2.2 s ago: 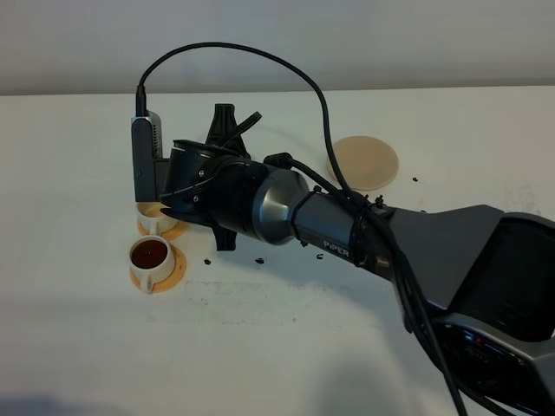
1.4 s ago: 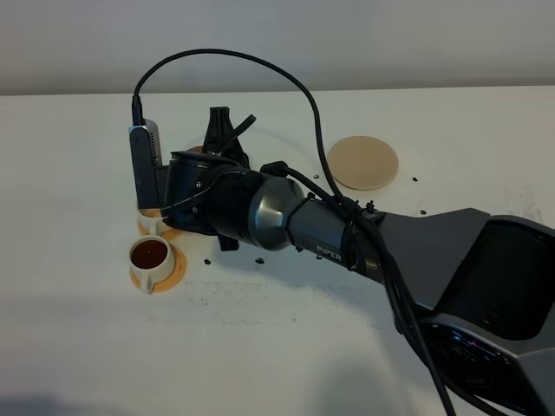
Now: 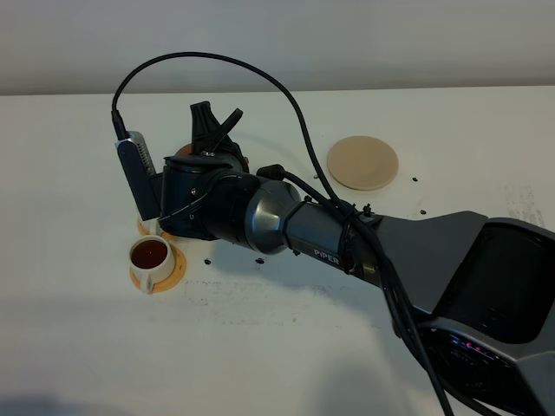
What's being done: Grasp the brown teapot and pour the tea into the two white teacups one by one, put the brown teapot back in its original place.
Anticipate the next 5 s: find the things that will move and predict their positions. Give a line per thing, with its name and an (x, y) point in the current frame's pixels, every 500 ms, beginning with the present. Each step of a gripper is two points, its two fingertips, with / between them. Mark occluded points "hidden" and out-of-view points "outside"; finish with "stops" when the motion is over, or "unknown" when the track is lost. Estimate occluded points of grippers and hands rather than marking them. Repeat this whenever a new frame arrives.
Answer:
brown teapot: (200, 173) (200, 171) (198, 170) (197, 168) (193, 165) (192, 162) stops
black robot gripper: (232, 172)/(229, 162) (233, 167)/(229, 157) (232, 164)/(227, 154) (230, 162)/(225, 152) (226, 158)/(221, 149) (225, 154)/(219, 145) (225, 150)/(219, 142) stops

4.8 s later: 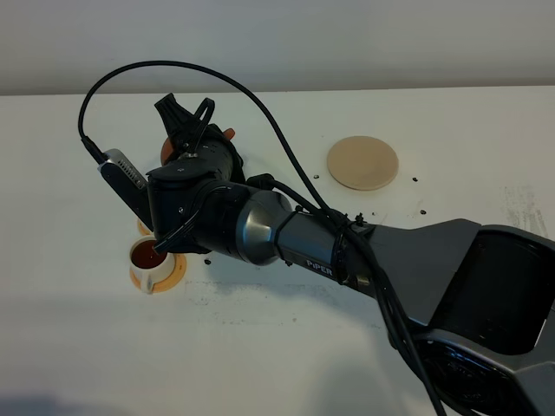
brown teapot: (190, 159) (189, 160) (187, 166) (180, 158) (182, 159) (203, 172) (210, 181) (249, 149) (295, 110) (346, 110) (376, 130)
black robot gripper: (222, 148)/(215, 140) (222, 150)/(215, 142) (219, 161)/(214, 152) (212, 161)/(211, 151) (210, 173)/(215, 164) (227, 187)/(235, 179) (234, 196)/(241, 188) (271, 170)/(279, 163) (314, 138)/(322, 132) (360, 139)/(369, 134) (386, 157)/(395, 153)

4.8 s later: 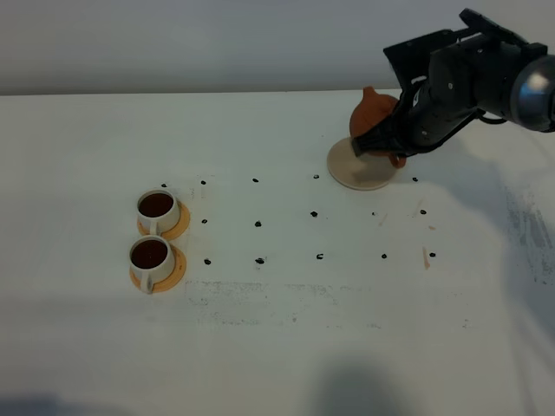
brown teapot: (380, 126) (370, 136) (363, 147) (363, 153) stops
black robot gripper: (389, 153)/(399, 149) (380, 163)/(390, 159) (374, 172)/(383, 169) (372, 177)/(383, 173) (369, 176)/(389, 170) (377, 164)/(410, 158) (440, 170)/(474, 172) outside outside outside outside

